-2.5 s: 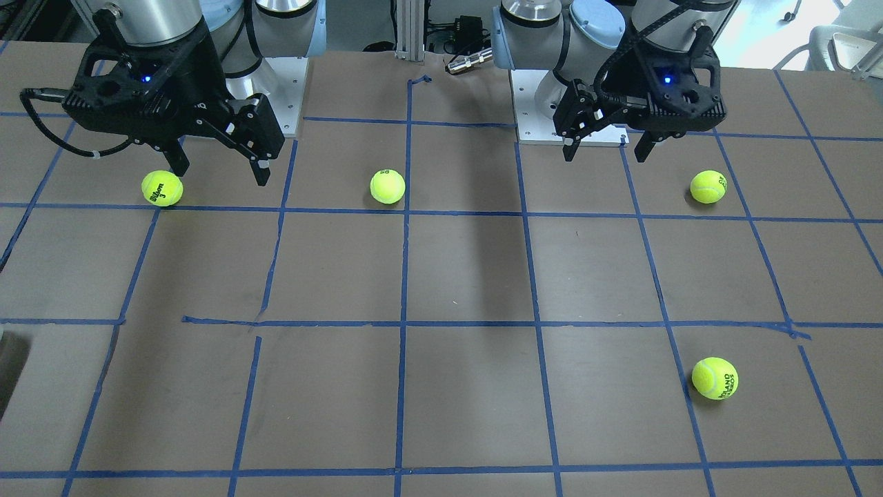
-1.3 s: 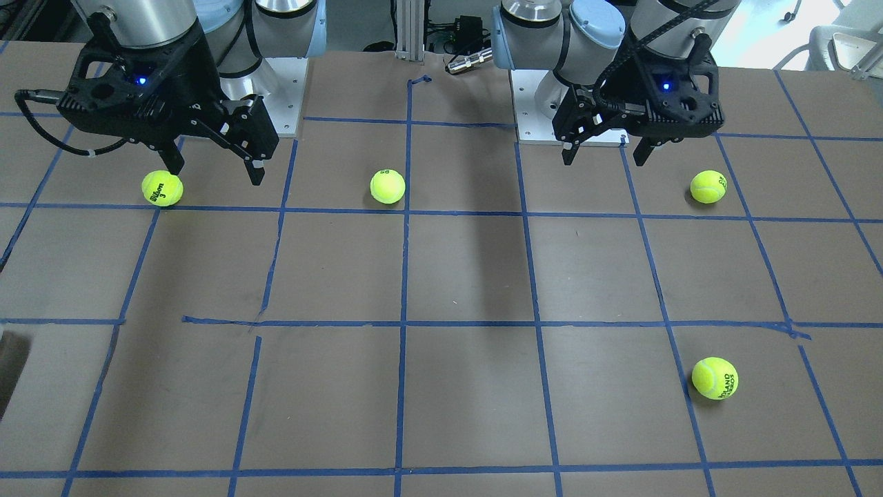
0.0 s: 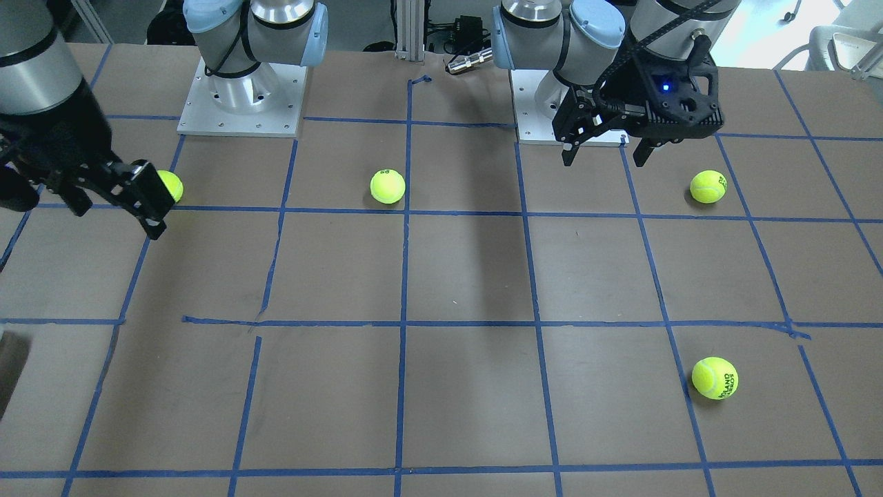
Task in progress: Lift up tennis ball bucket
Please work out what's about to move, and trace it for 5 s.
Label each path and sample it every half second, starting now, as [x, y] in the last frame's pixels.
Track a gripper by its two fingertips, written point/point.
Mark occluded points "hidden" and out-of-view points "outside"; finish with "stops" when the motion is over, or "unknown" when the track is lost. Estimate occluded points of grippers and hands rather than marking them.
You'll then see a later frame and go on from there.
white and blue tennis ball can: hidden hidden hidden hidden hidden hidden hidden hidden hidden [145, 449] [258, 436]
robot's right gripper: [158, 232]/[89, 211] [40, 307]/outside outside outside outside outside outside outside [19, 386]/outside [154, 411]/[111, 439] [283, 413]/[263, 452]

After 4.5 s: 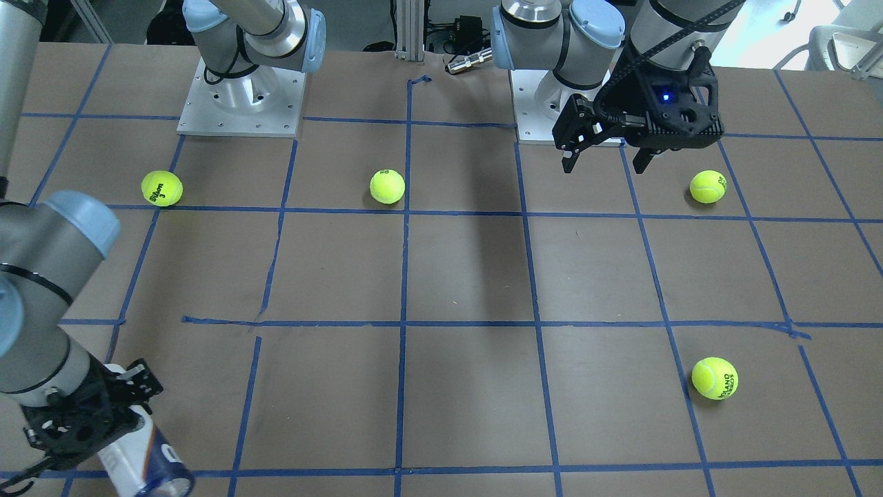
white and blue tennis ball can: [139, 450] [252, 436] [365, 423] [434, 414] [454, 411] [475, 407] stops
robot's left gripper: [632, 170]/[568, 170] [634, 169]/[569, 169] [640, 166]/[575, 166] [643, 166]/[578, 167] [645, 166]/[579, 167] [646, 167]/[581, 169] [652, 166]/[587, 168] [659, 173]/[596, 176] [664, 200]/[601, 203] [644, 261]/[584, 262] [601, 333]/[548, 331]
robot's right gripper: [147, 410]/[103, 438] [279, 413]/[257, 452] [356, 414]/[350, 454] [427, 396]/[428, 436] [447, 391]/[450, 431] [450, 384]/[454, 433] [440, 372]/[443, 427] [338, 356]/[316, 420] [228, 298]/[169, 359] [234, 249]/[156, 287] [242, 227]/[160, 234]

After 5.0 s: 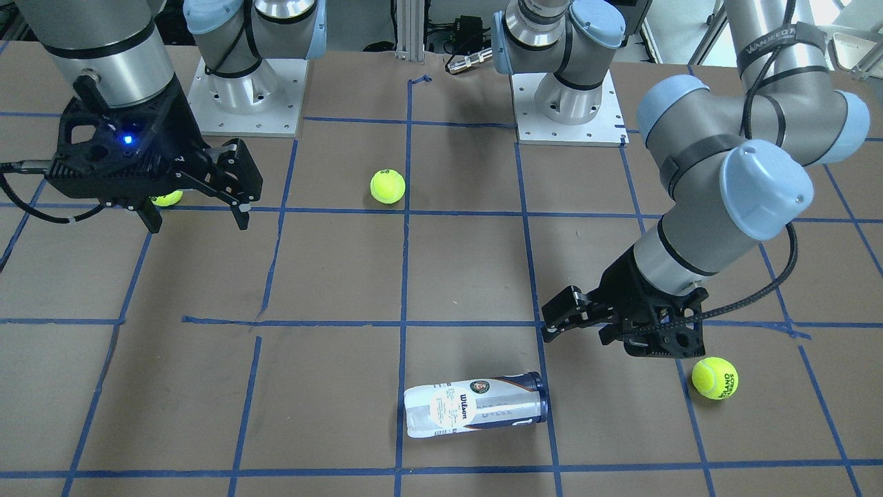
white and blue tennis ball can: [476, 405] [476, 405] [476, 405] [476, 405] [476, 405] [476, 405] [475, 406] [475, 407] [492, 407] [509, 406] [508, 396]
robot's left gripper: [600, 337]/[546, 335] [584, 377]/[539, 373] [568, 388]/[528, 385] [561, 389]/[523, 387] [547, 390]/[512, 389] [537, 387]/[504, 386] [529, 383]/[499, 382] [515, 387]/[503, 386] [510, 391]/[510, 392] [516, 394]/[516, 394] [518, 388]/[518, 388]
robot's right gripper: [242, 226]/[162, 230] [244, 213]/[171, 205] [244, 212]/[172, 204] [241, 206]/[167, 197] stops

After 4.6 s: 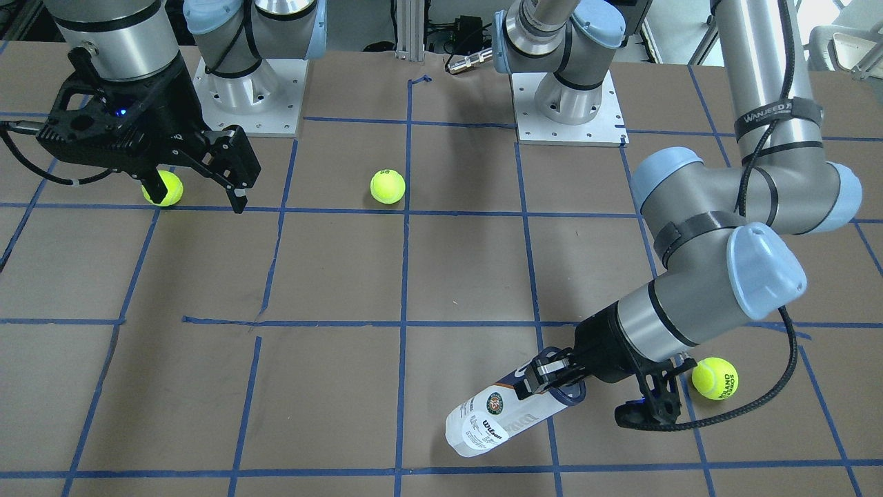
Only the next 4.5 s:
white and blue tennis ball can: [513, 406] [507, 393] [500, 379] [496, 367] [498, 361] stops
robot's left gripper: [517, 393]/[517, 393] [517, 388]/[517, 388] [496, 366]/[496, 366] [485, 350]/[485, 350] [491, 347]/[471, 344] [512, 335]/[452, 327] [570, 278]/[498, 270] [647, 206]/[574, 207] [676, 208]/[606, 208] [652, 201]/[586, 198]

